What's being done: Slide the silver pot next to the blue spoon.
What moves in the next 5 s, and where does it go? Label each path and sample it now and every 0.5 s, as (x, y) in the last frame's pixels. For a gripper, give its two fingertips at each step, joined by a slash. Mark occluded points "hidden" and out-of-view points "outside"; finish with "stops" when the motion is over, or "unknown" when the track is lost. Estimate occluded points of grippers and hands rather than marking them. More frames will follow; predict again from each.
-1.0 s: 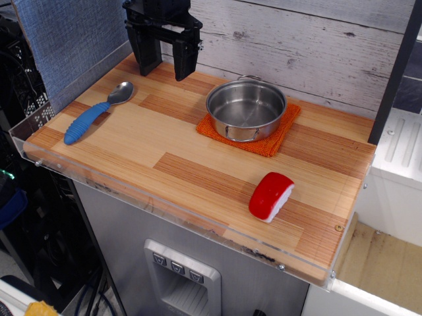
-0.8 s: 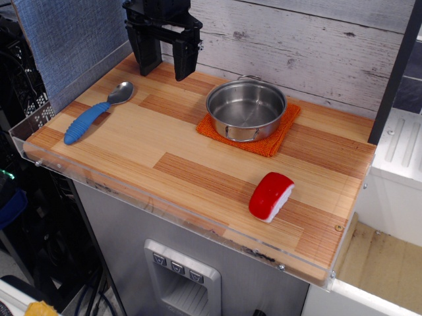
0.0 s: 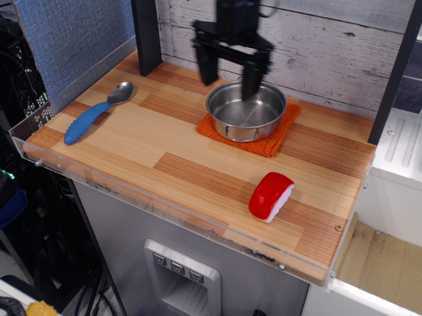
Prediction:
silver pot: (247, 111) (247, 111) (247, 111) (242, 107) (235, 97) (224, 75) (162, 98) (136, 120) (128, 128) (132, 132) (133, 133)
black robot gripper: (208, 84)/(247, 99) (244, 96)/(282, 113) (246, 109)/(282, 127) (256, 114)/(276, 124) (257, 101)/(266, 106) (242, 62)/(250, 66) (171, 84)/(179, 89) (146, 114)/(154, 119) (144, 135)/(153, 140) (150, 145)/(165, 153) (137, 109)/(171, 127)

